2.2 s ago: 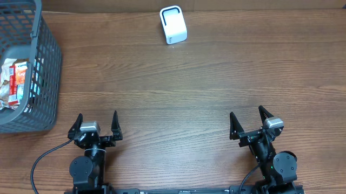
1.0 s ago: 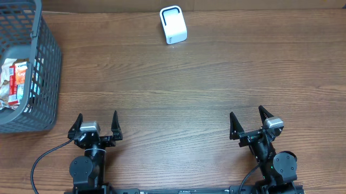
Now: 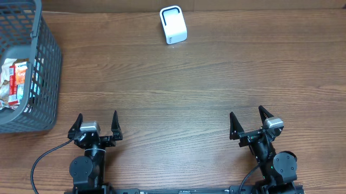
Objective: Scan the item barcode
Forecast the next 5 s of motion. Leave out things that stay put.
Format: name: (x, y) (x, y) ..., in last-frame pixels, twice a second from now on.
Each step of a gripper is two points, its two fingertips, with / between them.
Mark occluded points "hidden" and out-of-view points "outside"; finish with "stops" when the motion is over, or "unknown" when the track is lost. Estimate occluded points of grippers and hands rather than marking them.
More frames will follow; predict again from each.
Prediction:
robot's left gripper: (84, 114)/(113, 112) (84, 114)/(113, 112) (84, 114)/(113, 112) (84, 114)/(113, 112) (84, 114)/(113, 112) (84, 114)/(113, 112) (84, 114)/(113, 112) (84, 113)/(113, 112) (86, 115)/(116, 115) (59, 125)/(101, 128) (70, 107)/(108, 109)

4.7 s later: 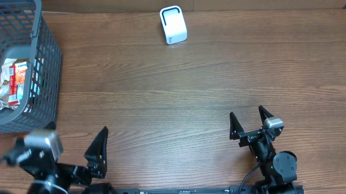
robot's left gripper: (59, 121)/(102, 127) (83, 99)/(116, 98) (98, 92)/(125, 87) (96, 91)/(124, 86) (89, 82)/(119, 77) (47, 49)/(83, 43) outside/(7, 29) outside/(15, 66) (11, 78)/(36, 67) (15, 80)/(40, 70) (24, 88)/(48, 79)

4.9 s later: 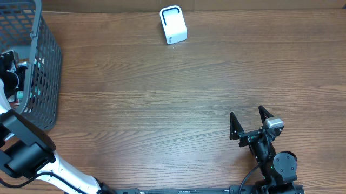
small orange tissue pack: (21, 73) (22, 73) (15, 63) hidden hidden (97, 44) (150, 63) hidden hidden hidden hidden
teal wipes packet: (28, 84) (28, 80) (22, 71) hidden hidden (105, 54) (154, 71) hidden hidden hidden hidden
robot's left gripper: (22, 87)/(46, 77) (31, 89)/(48, 82) (30, 87)/(44, 82) outside/(13, 54) outside (64, 54)/(85, 51) (153, 75)/(170, 77) (189, 101)/(204, 105) (194, 107)/(208, 110) (194, 103)/(208, 104) (192, 104)/(208, 104)

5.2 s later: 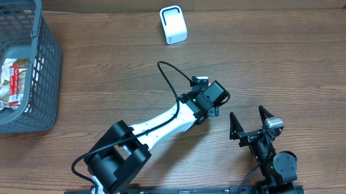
robot's left gripper: (190, 103)/(211, 103) (189, 98)/(216, 101) (186, 88)/(213, 90) (188, 87)/(210, 89) (187, 84)/(209, 87) (192, 86)/(219, 94) (189, 91)/(214, 100) (193, 94)/(213, 100) stops

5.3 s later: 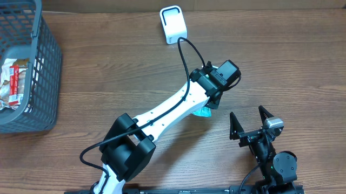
small orange tissue pack: hidden hidden (167, 102) (166, 103) (165, 103) (164, 103) (161, 104) (157, 105) (154, 106) (150, 107) (146, 108)
teal wipes packet: (202, 100) (191, 100) (174, 102) (167, 104) stops
robot's left gripper: (196, 95)/(207, 98) (189, 86)/(202, 89) (167, 92)/(180, 93) (162, 101)/(177, 102) (164, 98)/(175, 98) (163, 105)/(170, 104) (161, 107)/(167, 106) (160, 105)/(161, 105) (154, 105)/(154, 105) (148, 107)/(161, 106) (146, 109)/(157, 109)

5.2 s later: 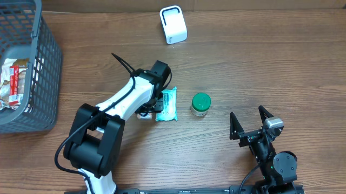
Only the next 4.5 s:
small orange tissue pack: (145, 108) (142, 108) (142, 108) (142, 108) (144, 108) (156, 107) (166, 107) stops
teal wipes packet: (167, 104) (167, 104) (167, 104) (167, 104) (167, 104) (172, 103) (181, 102) stops
robot's left gripper: (142, 110)/(153, 110) (140, 109)/(151, 109) (130, 102)/(144, 102) (122, 108)/(134, 107) (121, 113)/(134, 112) (136, 108)/(148, 107) (142, 111)/(155, 111) (105, 60)/(128, 61) (12, 21)/(50, 16) outside

